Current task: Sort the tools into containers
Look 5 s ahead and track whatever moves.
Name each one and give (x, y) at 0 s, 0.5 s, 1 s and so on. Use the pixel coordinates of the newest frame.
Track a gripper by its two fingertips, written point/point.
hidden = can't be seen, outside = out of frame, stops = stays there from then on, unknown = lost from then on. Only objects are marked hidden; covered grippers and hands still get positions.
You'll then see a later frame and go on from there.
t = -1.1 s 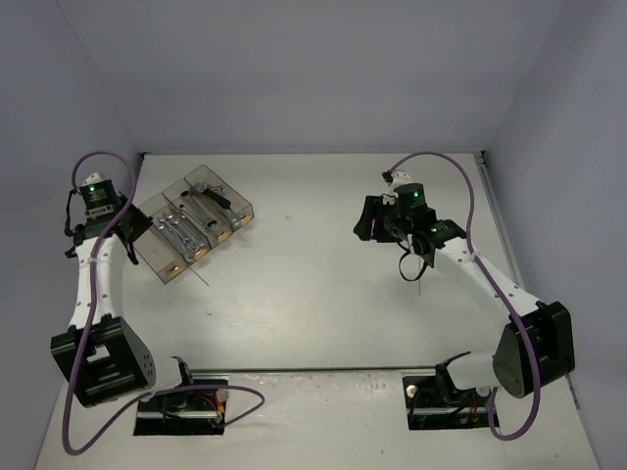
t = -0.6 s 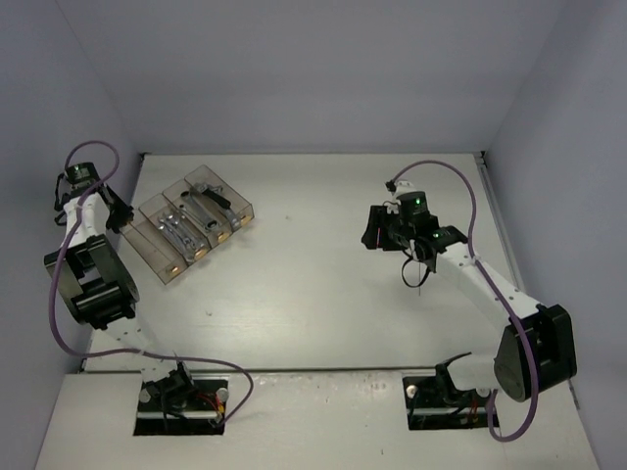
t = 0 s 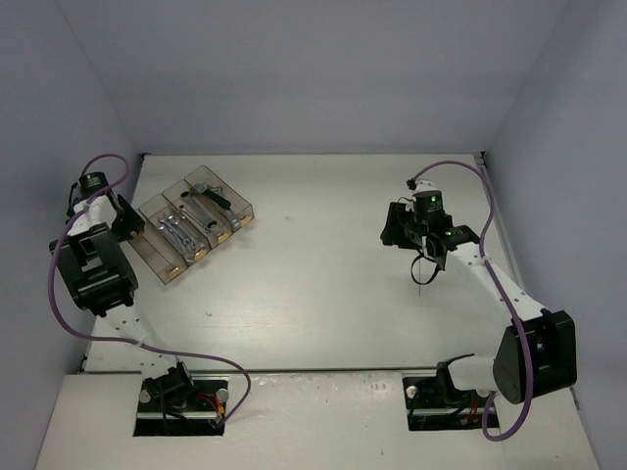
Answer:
yellow and black T-handle hex key: (418, 236) (418, 236) (418, 236) (406, 235) (393, 234) (351, 226) (325, 234) (319, 232) (316, 237) (280, 233) (209, 230)
robot's left gripper: (133, 237)/(142, 229) (132, 224)/(145, 212) (192, 218)/(217, 206) (225, 264)/(251, 259) (244, 250)/(269, 246) (276, 226)/(298, 220) (295, 220)/(317, 214) (299, 226)/(317, 221) (305, 223)/(310, 221) (277, 212)/(282, 210) (149, 220)/(154, 216)
robot's right gripper: (383, 235)/(400, 237) (405, 234)/(422, 239) (415, 231)/(430, 237) (416, 226)/(427, 230) (410, 228)/(414, 229) (346, 215)/(350, 215) (321, 229)/(324, 228) (314, 228)/(317, 227) (312, 228)/(315, 228) (303, 234)/(319, 231) (321, 236)/(338, 231)

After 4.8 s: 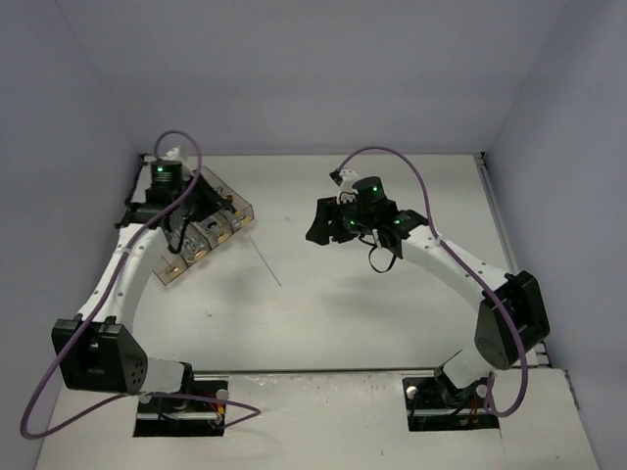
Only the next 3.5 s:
yellow and black T-handle hex key: (241, 225) (173, 235) (150, 240) stops
robot's left gripper: (220, 205)/(224, 202) (134, 228)/(137, 223) (126, 221)/(130, 216) (125, 225)/(139, 210) (122, 176)/(151, 161) (104, 255)/(141, 240) (100, 303)/(139, 283) (100, 308)/(141, 288)
robot's right gripper: (308, 235)/(324, 231) (334, 244)/(350, 241) (345, 246)/(361, 243) (346, 245)/(363, 243) (364, 209)/(397, 205) (443, 214)/(491, 217) (452, 242)/(500, 243) (450, 247)/(497, 249)

